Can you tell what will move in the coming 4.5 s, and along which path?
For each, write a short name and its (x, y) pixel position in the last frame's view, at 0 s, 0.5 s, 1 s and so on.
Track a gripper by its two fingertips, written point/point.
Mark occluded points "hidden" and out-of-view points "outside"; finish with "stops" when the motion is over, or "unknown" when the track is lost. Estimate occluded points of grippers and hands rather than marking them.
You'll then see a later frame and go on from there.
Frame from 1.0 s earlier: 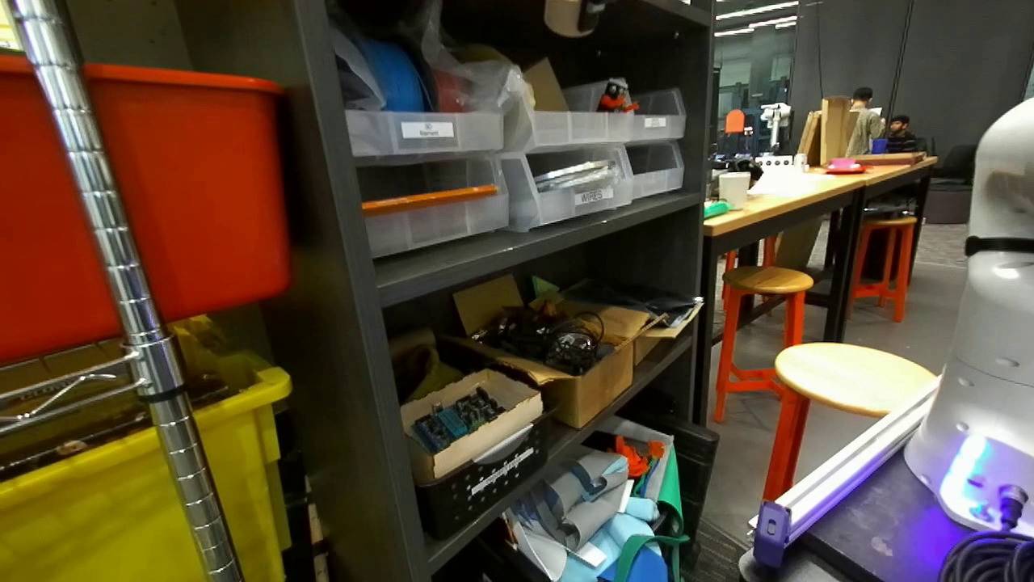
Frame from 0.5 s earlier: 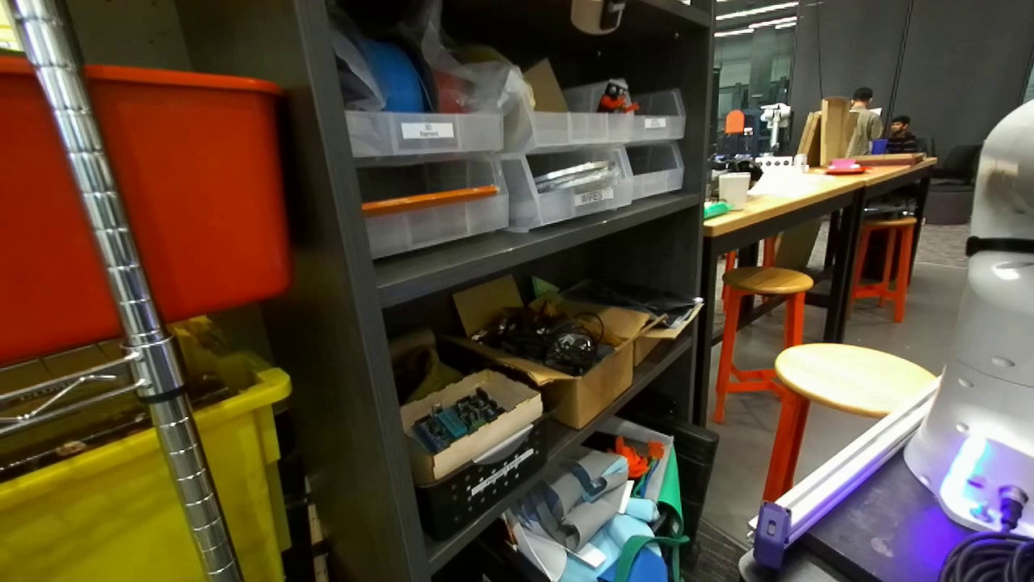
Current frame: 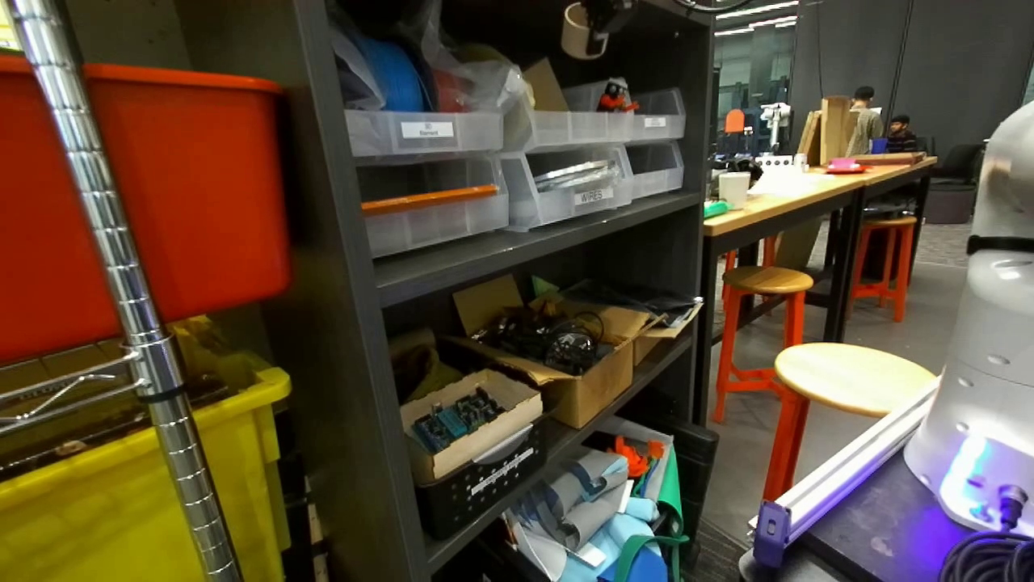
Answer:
roll of beige masking tape: (583, 31) (557, 54) (552, 68) (562, 71) (564, 73) (564, 99) (556, 128) hidden hidden hidden
gripper: (591, 52)/(593, 55) (565, 74)/(566, 76) (561, 87)/(562, 89) (570, 89)/(571, 91) (574, 89)/(575, 91) (570, 85)/(575, 94) (567, 72)/(581, 99) (565, 70)/(583, 104) (584, 75)/(614, 114) (591, 72)/(646, 115)

